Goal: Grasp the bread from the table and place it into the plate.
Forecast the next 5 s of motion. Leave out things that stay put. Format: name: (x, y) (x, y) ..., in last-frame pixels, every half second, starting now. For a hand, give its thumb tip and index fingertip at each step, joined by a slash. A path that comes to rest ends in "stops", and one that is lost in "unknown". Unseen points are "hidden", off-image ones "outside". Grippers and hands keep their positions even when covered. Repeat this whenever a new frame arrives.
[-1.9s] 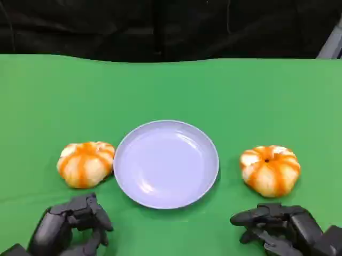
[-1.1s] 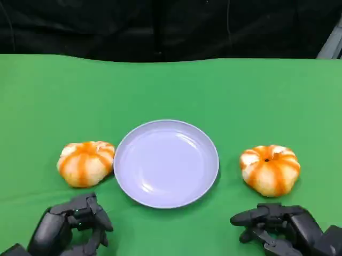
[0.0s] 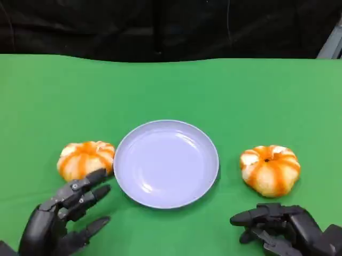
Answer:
left robot hand: (110, 218)/(105, 171) (105, 215)/(98, 162) (98, 204)/(92, 153) (99, 202)/(96, 154) (99, 203)/(97, 155) (97, 193)/(97, 148) (100, 178)/(102, 138) (102, 176)/(102, 138) (102, 179)/(102, 143) (103, 181)/(102, 146) (101, 181)/(103, 146)

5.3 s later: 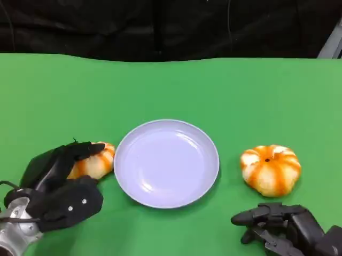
orange-striped bread bun: (87, 163) (86, 162) (86, 162) (85, 161) (80, 157) (78, 152) (84, 147) (95, 142) (111, 140) (126, 145) (141, 154)
left robot hand: (99, 181)/(104, 146) (97, 179)/(103, 149) (94, 177)/(101, 151) (93, 176)/(100, 153) (91, 172)/(95, 150) (92, 168)/(95, 151) (98, 163)/(101, 151) (107, 160)/(112, 150) (119, 159)/(127, 154) (132, 165)/(141, 162) (145, 174)/(154, 170)

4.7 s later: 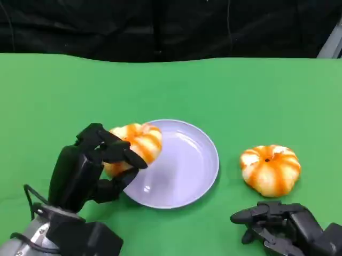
orange-striped bread bun: (132, 149) (147, 157) (154, 161) (157, 164) (157, 167) (157, 169) (158, 171) stops
left robot hand: (137, 170)/(146, 167) (151, 178)/(160, 172) (158, 181)/(168, 173) (162, 184)/(173, 170) (162, 186)/(176, 162) (165, 187)/(176, 151) (168, 188)/(175, 138) (164, 180)/(169, 129) (157, 165)/(156, 110) (146, 162)/(142, 106) (116, 164)/(111, 111)

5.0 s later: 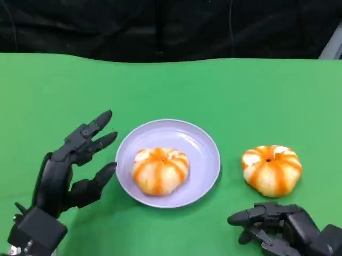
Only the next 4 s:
left robot hand: (116, 164)/(111, 111) (95, 169)/(89, 122) (86, 179)/(82, 136) (91, 185)/(88, 147) (90, 194)/(96, 170) (89, 204)/(103, 193) (90, 211)/(108, 211) (98, 219)/(115, 221) (105, 228)/(122, 231)
right robot hand: (247, 228)/(228, 220) (247, 228)/(228, 220) (247, 228)/(228, 221) (248, 229)/(229, 221) (249, 230)/(229, 222) (249, 230)/(230, 222) (250, 231)/(230, 223) (252, 233)/(233, 226) (253, 234)/(234, 226)

